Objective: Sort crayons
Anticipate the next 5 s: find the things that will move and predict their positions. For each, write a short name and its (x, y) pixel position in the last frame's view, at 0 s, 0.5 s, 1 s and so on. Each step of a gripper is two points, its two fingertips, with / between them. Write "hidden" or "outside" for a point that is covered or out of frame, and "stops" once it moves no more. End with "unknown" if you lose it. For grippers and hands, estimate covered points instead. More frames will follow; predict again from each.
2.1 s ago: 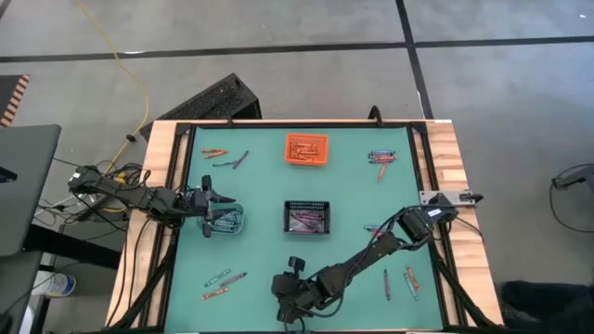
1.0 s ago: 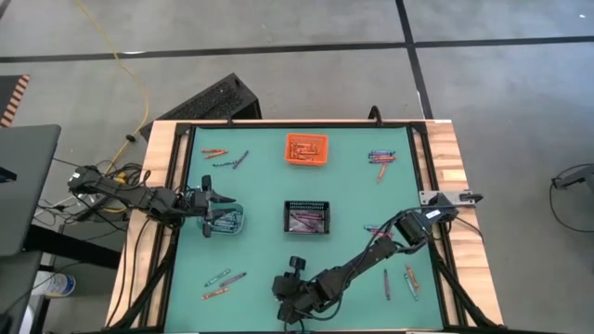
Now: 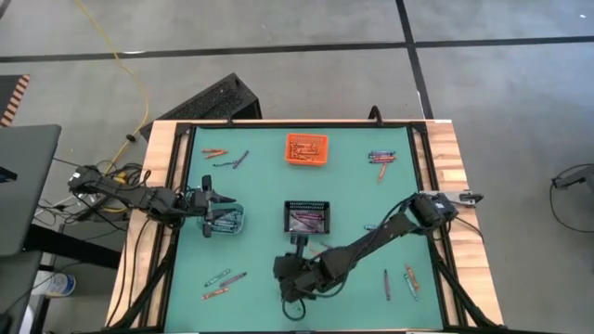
purple crayon: (329, 248) (337, 235) (341, 225) (343, 219) (344, 215) (345, 212) stops
orange crayon: (317, 254) (328, 246) (332, 243) stops
robot's left gripper: (236, 201)/(236, 208) (236, 201)/(236, 208) (236, 201)/(236, 208) (236, 201)/(236, 208) (236, 201)/(236, 208) (236, 201)/(236, 208) (236, 201)/(236, 208) (235, 193)/(236, 199) (246, 175)/(249, 181) (254, 159)/(257, 164) (251, 159)/(254, 163)
robot's right gripper: (278, 260)/(278, 259) (277, 192)/(277, 192) (291, 144)/(291, 144) (295, 139)/(295, 139) (298, 143)/(300, 138) (315, 161)/(315, 156) (334, 179)/(335, 173) (330, 200)/(329, 193) (329, 209)/(328, 201) (342, 222)/(339, 215) (353, 214)/(351, 206)

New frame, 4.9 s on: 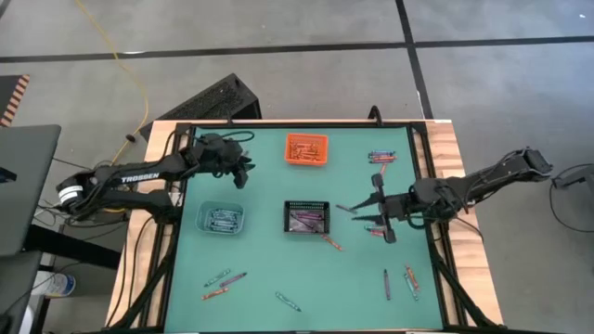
robot's left gripper: (252, 160)/(255, 165) (243, 153)/(247, 157) (240, 152)/(244, 156) (220, 148)/(223, 151) (210, 148)/(213, 151) (209, 148)/(211, 152) (212, 153)/(212, 156) (220, 152)/(220, 152) (265, 146)/(265, 146) (306, 148)/(306, 149) (303, 142)/(303, 146)
robot's right gripper: (352, 218)/(350, 210) (351, 205)/(351, 197) (350, 201)/(350, 194) (350, 202)/(350, 195) (350, 203)/(350, 195) (350, 206)/(350, 198) (350, 206)/(350, 198) (350, 206)/(350, 198) (350, 206)/(350, 198) (350, 206)/(350, 198) (350, 194)/(351, 187)

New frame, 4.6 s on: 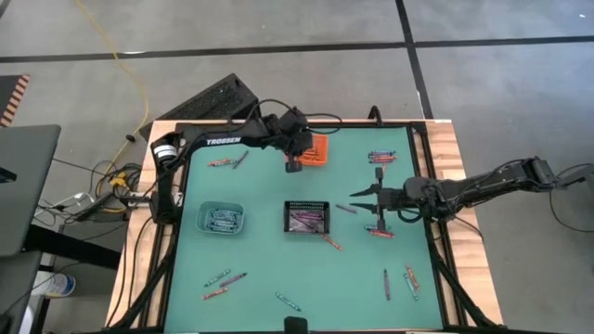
robot's left gripper: (306, 148)/(306, 148) (301, 139)/(302, 144) (272, 139)/(274, 144) (257, 166)/(258, 170) (241, 166)/(242, 169) (238, 165)/(240, 169) (236, 173)/(237, 176) (234, 171)/(235, 174) (235, 179)/(236, 182) stops
robot's right gripper: (350, 203)/(350, 196) (351, 194)/(352, 187) (366, 163)/(369, 157) (364, 191)/(366, 186) (365, 180)/(368, 175) (369, 161)/(372, 156) (386, 159)/(387, 154) (387, 163)/(388, 157) (378, 162)/(378, 157) (375, 166)/(374, 161) (375, 172)/(374, 167)

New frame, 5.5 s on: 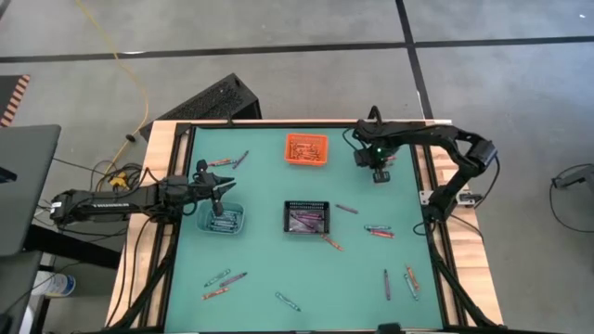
purple crayon: (381, 164) hidden hidden (310, 217) (309, 218) stops
robot's right gripper: (370, 169)/(370, 168) (352, 172)/(352, 172) (315, 212)/(315, 211) (301, 222)/(301, 222) (310, 220)/(309, 213) (347, 231)/(347, 225) (361, 226)/(362, 220) (369, 229)/(370, 223) (364, 230)/(364, 224) stops

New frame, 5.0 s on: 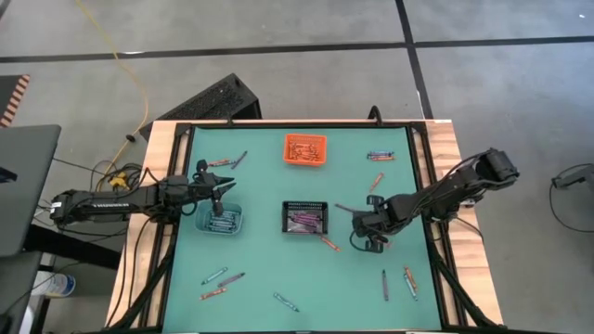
teal crayon: hidden hidden hidden (239, 227) (225, 223) stops
robot's right gripper: (366, 228)/(366, 226) (358, 226)/(358, 226) (286, 230)/(286, 230) (231, 224)/(231, 224) (224, 222)/(224, 222) (226, 221)/(225, 219) (226, 218)/(225, 214) (257, 217)/(254, 209) (316, 223)/(313, 216) (334, 231)/(332, 223) (335, 230)/(332, 223)

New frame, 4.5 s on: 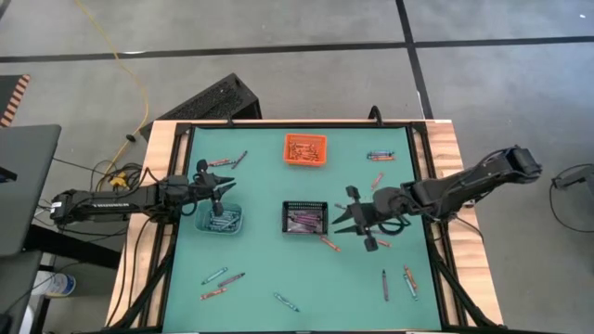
robot's left gripper: (235, 179)/(236, 183) (236, 181)/(237, 183) (238, 185)/(239, 188) (253, 183)/(254, 185) (253, 160)/(254, 162) (244, 155)/(246, 156) (240, 149)/(246, 155) (241, 151)/(248, 157) (240, 159)/(243, 162) (247, 154)/(247, 155) (287, 166)/(288, 166)
robot's right gripper: (334, 231)/(332, 223) (335, 230)/(332, 223) (336, 232)/(334, 225) (334, 224)/(333, 217) (344, 223)/(342, 216) (359, 202)/(359, 194) stops

